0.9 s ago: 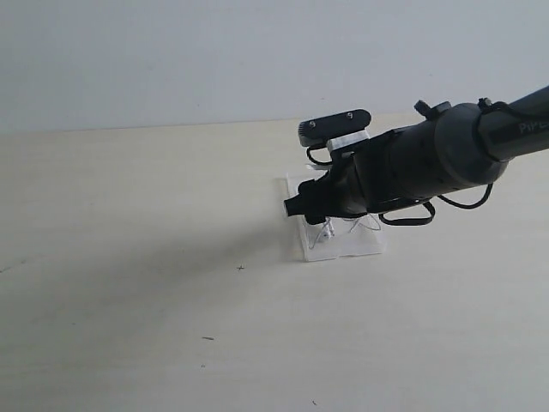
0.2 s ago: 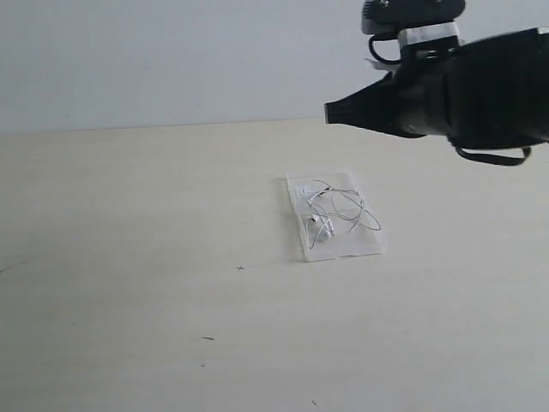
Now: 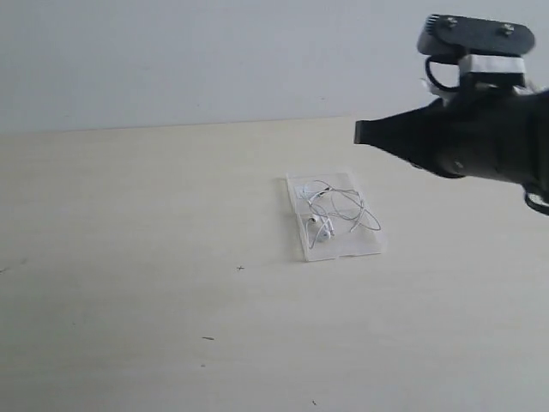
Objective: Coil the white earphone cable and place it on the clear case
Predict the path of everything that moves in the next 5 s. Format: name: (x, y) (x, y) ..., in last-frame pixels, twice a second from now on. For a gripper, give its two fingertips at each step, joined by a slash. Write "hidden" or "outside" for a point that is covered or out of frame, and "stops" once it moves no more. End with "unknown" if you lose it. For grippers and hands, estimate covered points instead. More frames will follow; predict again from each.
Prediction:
black robot gripper: (356, 136)/(357, 129) (479, 145)/(484, 134) (492, 235)/(499, 220) (482, 264)/(490, 247) (480, 266)/(488, 250) (479, 267)/(487, 251) (479, 268)/(487, 251) (479, 268)/(486, 252) (479, 268)/(486, 252) (479, 269)/(486, 252) outside

